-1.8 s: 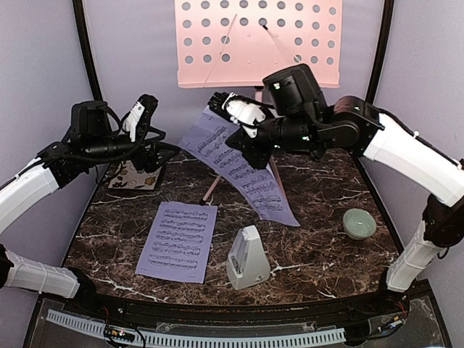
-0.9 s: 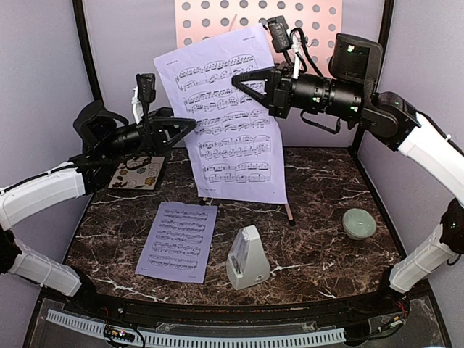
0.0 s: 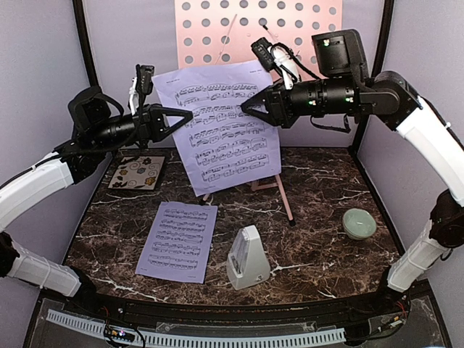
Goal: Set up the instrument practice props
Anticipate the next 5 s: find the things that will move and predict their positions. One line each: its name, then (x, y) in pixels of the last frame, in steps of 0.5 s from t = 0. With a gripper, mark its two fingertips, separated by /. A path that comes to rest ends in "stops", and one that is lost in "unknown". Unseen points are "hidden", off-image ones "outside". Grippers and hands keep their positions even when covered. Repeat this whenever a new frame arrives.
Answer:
lavender sheet music page: (223, 126) (228, 109) (252, 64) (276, 37) (292, 25) (290, 28) (288, 29) (282, 30) (277, 28) (285, 26) (254, 32)
robot's left gripper: (191, 115)/(191, 115) (190, 100)/(191, 104) (195, 46)/(207, 51) (187, 51)/(202, 56) (211, 46)/(225, 52) (221, 47)/(231, 51) (226, 47)/(227, 48) (226, 47)/(226, 47) (225, 46)/(226, 47) (228, 48)/(229, 48) (231, 49)/(231, 49)
robot's right gripper: (243, 107)/(250, 103) (248, 106)/(249, 106) (281, 46)/(281, 46) (312, 19)/(312, 19) (323, 15)/(323, 15) (316, 16)/(316, 16) (311, 21)/(311, 21) (302, 11)/(303, 11) (304, 13)/(304, 13) (317, 10)/(318, 10) (277, 14)/(277, 13)

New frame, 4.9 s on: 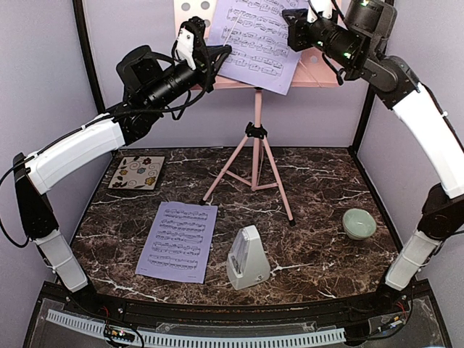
lavender sheet music page: (259, 32) (235, 30) (228, 28) (226, 30) (225, 30) stops
robot's left gripper: (230, 49)/(231, 49) (231, 49)/(232, 50) (232, 50)/(232, 50) (232, 50)/(233, 50) (232, 50)/(233, 50) (228, 48)/(237, 56) (221, 42)/(244, 62) (178, 29)/(210, 47) (137, 91)/(163, 91) (142, 184)/(161, 173) (156, 225)/(175, 221)
robot's right gripper: (284, 13)/(285, 13) (262, 9)/(262, 9) (254, 9)/(254, 8) (247, 12)/(247, 12) (243, 15)/(244, 15) (238, 24)/(245, 18) (236, 25)/(252, 13) (242, 20)/outside (271, 26)/(307, 11) (273, 126)/(297, 110) (249, 173)/(264, 156)

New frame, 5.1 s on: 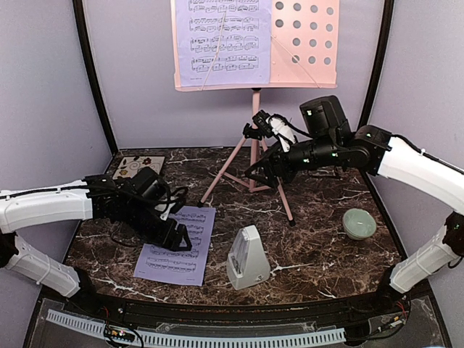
lavender sheet music page: (175, 244) (175, 244) (175, 244) (172, 241) (168, 236) (165, 232) (163, 232) (164, 230) (175, 207) (182, 184) (175, 179)
robot's left gripper: (170, 243)/(190, 247) (183, 260)/(203, 282) (186, 267)/(206, 287) (177, 266)/(191, 278) (175, 250)/(179, 253) (173, 252)/(176, 254) (175, 253)/(181, 257) (172, 249)/(172, 249) (193, 198)/(193, 198) (198, 175)/(198, 175) (166, 157)/(166, 157)
robot's right gripper: (246, 175)/(261, 159) (249, 175)/(264, 161) (261, 177)/(277, 163) (266, 175)/(281, 162) (265, 171)/(281, 158) (266, 169)/(282, 157) (266, 167)/(283, 155) (263, 160)/(279, 147) (258, 154)/(274, 141) (256, 157)/(271, 143) (247, 161)/(261, 147)

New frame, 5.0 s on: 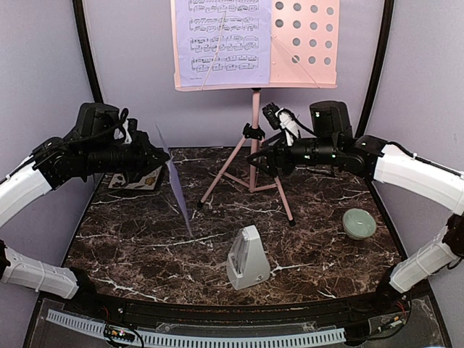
lavender sheet music page: (175, 178) (182, 183) (194, 166) (204, 163) (208, 168) (212, 173) (216, 176) (215, 158) (217, 136) (223, 118) (235, 112)
robot's left gripper: (168, 157)/(168, 157) (170, 154)/(170, 154) (177, 143)/(177, 142) (177, 150)/(182, 124) (169, 124)/(185, 116) (190, 148)/(197, 169) (205, 163)/(206, 171) (206, 147)/(207, 147) (196, 120)/(196, 120) (196, 100)/(196, 100) (212, 95)/(212, 95)
robot's right gripper: (248, 160)/(262, 146) (224, 173)/(242, 153) (207, 172)/(221, 157) (220, 155)/(220, 154) (244, 141)/(244, 141) (249, 157)/(250, 156) (246, 159)/(247, 158) (255, 154)/(271, 138) (271, 138)/(287, 128) (268, 129)/(281, 121) (269, 106)/(270, 106)

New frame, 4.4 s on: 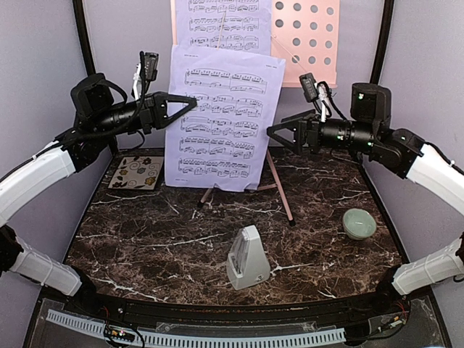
lavender sheet music page: (222, 119) (233, 113) (245, 106) (253, 95) (254, 58) (236, 31) (224, 29) (218, 26) (219, 26) (223, 23) (237, 22)
robot's left gripper: (195, 102)/(195, 103) (210, 96)/(210, 96) (216, 105)/(217, 107) (218, 108)/(219, 109) (223, 64)/(223, 64) (206, 35)/(206, 35) (193, 29)/(193, 29) (186, 24)/(186, 24) (186, 24)/(186, 24) (188, 22)/(188, 22) (206, 18)/(206, 18)
robot's right gripper: (268, 131)/(282, 123) (269, 108)/(270, 106) (275, 99)/(276, 99) (283, 91)/(283, 91) (302, 56)/(311, 57) (296, 51)/(310, 52) (290, 48)/(306, 48) (280, 55)/(295, 52) (283, 53)/(286, 52) stops

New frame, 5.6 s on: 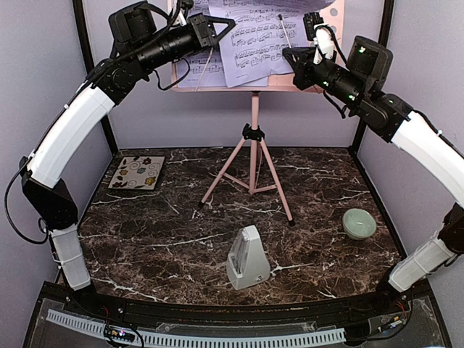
lavender sheet music page: (220, 35) (220, 34) (220, 33) (220, 33) (220, 33) (220, 33) (219, 34) (217, 34) (212, 34) (208, 34) (207, 34)
lavender sheet music page: (262, 28) (276, 34) (283, 35) (287, 38) (287, 38) (289, 36) (289, 36) (286, 38) stops
robot's left gripper: (233, 24)/(233, 24) (241, 31)/(242, 31) (255, 38)/(256, 38) (255, 35)/(260, 33) (255, 39)/(260, 38) (258, 40)/(258, 40) (258, 41)/(258, 41) (254, 39)/(258, 40) (251, 42)/(258, 44) (250, 46)/(257, 47) (252, 48)/(258, 49)
robot's right gripper: (283, 52)/(284, 51) (280, 52)/(281, 52) (276, 53)/(277, 52) (276, 53)/(277, 53) (275, 54)/(279, 53) (278, 54)/(279, 53) (278, 54)/(279, 54) (277, 56)/(283, 54) (306, 47)/(317, 46) (330, 52)/(342, 53) (321, 54)/(332, 55)

